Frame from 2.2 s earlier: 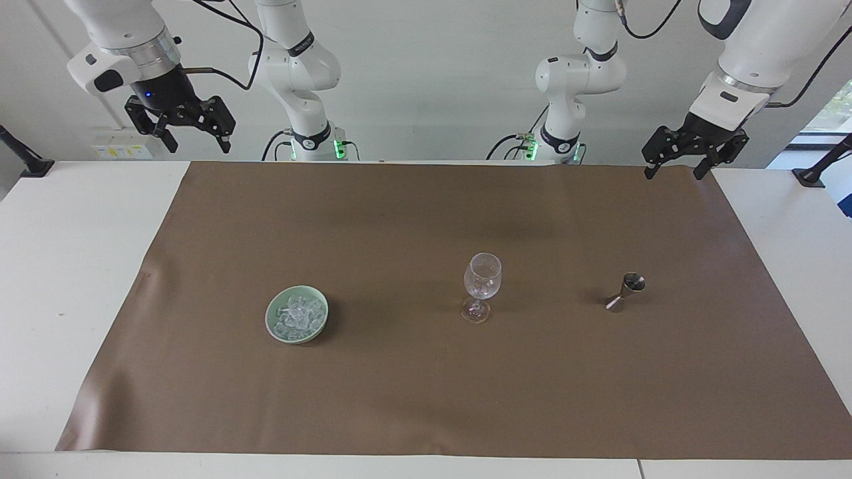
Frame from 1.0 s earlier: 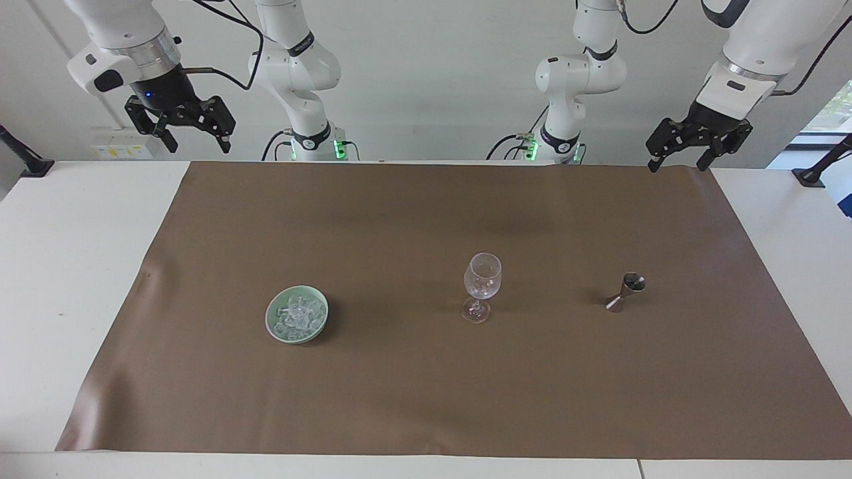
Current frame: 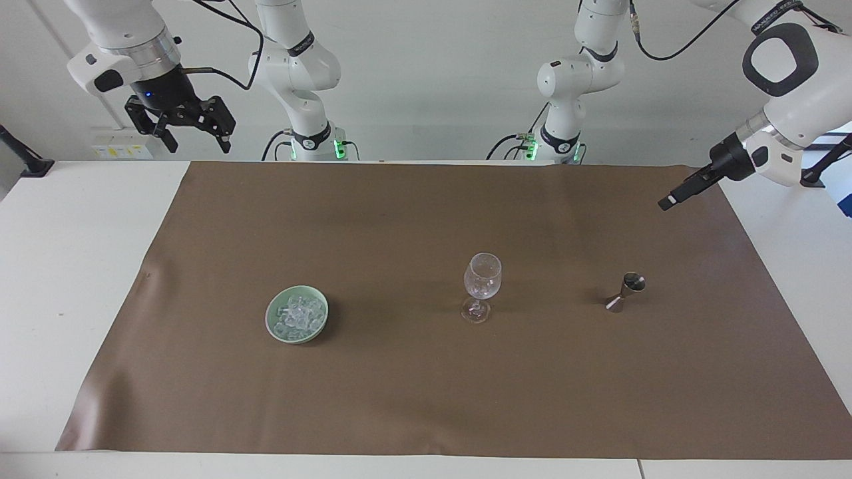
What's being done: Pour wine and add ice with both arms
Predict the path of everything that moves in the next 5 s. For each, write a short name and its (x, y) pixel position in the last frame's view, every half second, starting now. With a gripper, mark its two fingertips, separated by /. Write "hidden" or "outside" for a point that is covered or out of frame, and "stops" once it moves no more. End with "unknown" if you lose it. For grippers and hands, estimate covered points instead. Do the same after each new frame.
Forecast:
robot's left gripper: (664, 205)/(684, 193) (665, 222)/(670, 202) (662, 232)/(659, 209) (662, 250)/(652, 223) (667, 267)/(651, 237) (666, 282)/(644, 250) (655, 292)/(634, 260) (647, 303)/(626, 271) (642, 305)/(621, 274) (637, 305)/(615, 274) (631, 306)/(609, 275)

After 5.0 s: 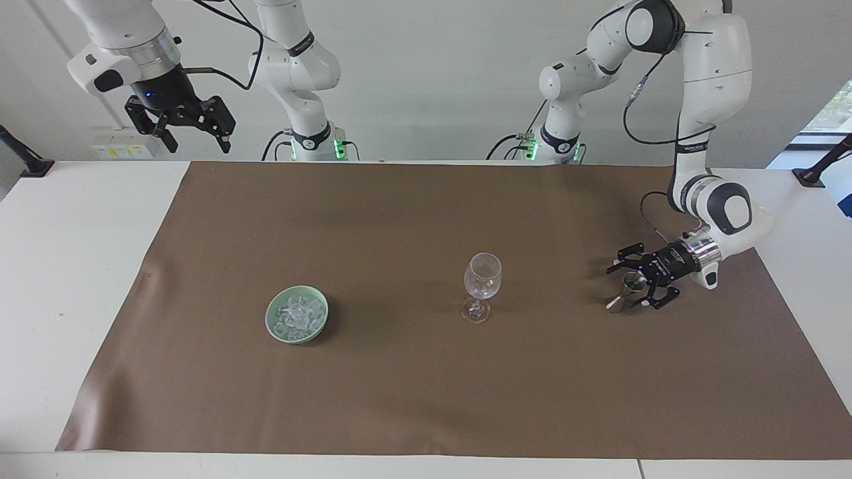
steel jigger: (626, 291) (626, 291) (626, 291) (626, 291) (625, 290) (623, 288) (620, 286) (618, 287) (610, 284) (600, 277) (592, 273)
robot's left gripper: (631, 306)/(609, 275) (629, 307)/(608, 276) (626, 306)/(607, 278) (623, 304)/(608, 282) (622, 302)/(610, 285) (620, 300)/(611, 288) (617, 298)/(612, 291) (616, 298)/(611, 291) (601, 297)/(597, 289) (593, 290)/(588, 282) (587, 287)/(582, 278)

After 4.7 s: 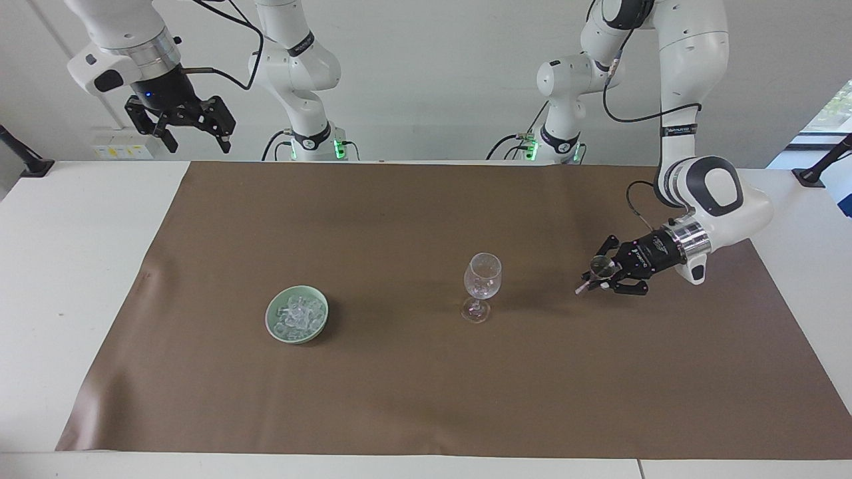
steel jigger: (594, 274) (590, 272) (591, 270) (574, 266) (564, 260) (560, 259) (558, 258) (545, 260) (534, 261) (521, 264) (518, 266)
robot's left gripper: (589, 288)/(584, 280) (585, 285)/(580, 277) (581, 284)/(577, 275) (560, 276)/(556, 267) (556, 273)/(553, 264) (553, 271)/(550, 263) (551, 271)/(547, 262) (538, 272)/(535, 264) (523, 275)/(520, 267) (516, 278)/(513, 270) (513, 278)/(510, 271)

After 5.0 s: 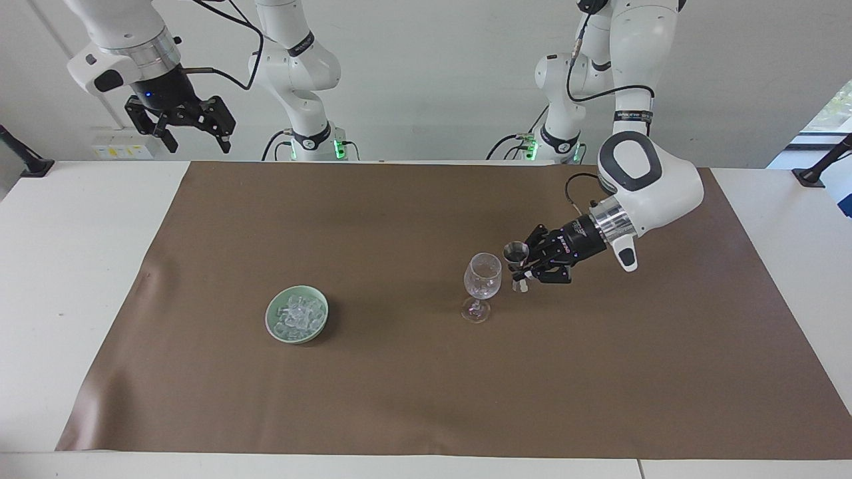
steel jigger: (518, 266) (515, 269) (514, 272) (514, 275) (515, 278) stops
robot's left gripper: (513, 279)/(510, 271) (513, 282)/(510, 274) (512, 285)/(509, 278) (512, 288)/(509, 282) (513, 291)/(510, 285) (507, 291)/(505, 286) stops

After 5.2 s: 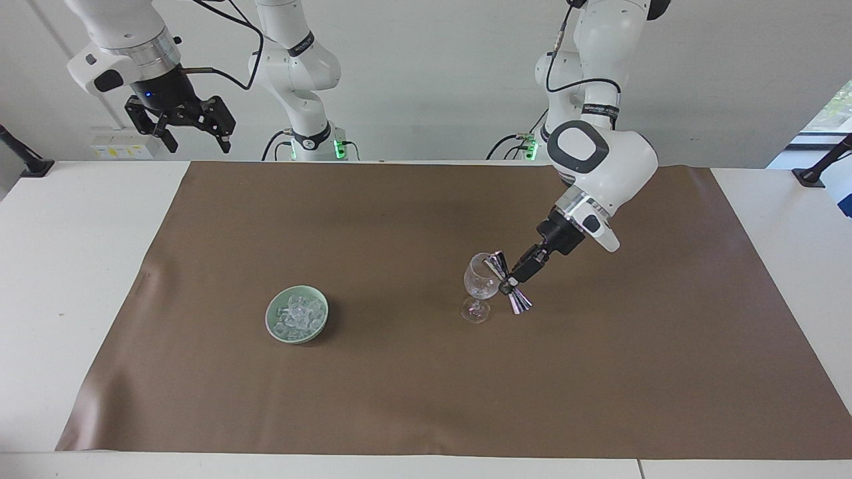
steel jigger: (509, 282) (510, 283) (511, 284) (514, 285) (515, 286) (517, 288) stops
robot's left gripper: (504, 292)/(504, 290) (505, 293)/(506, 291) (507, 294)/(508, 292) (509, 294)/(510, 293) (511, 295)/(512, 294) (513, 299)/(514, 298) stops

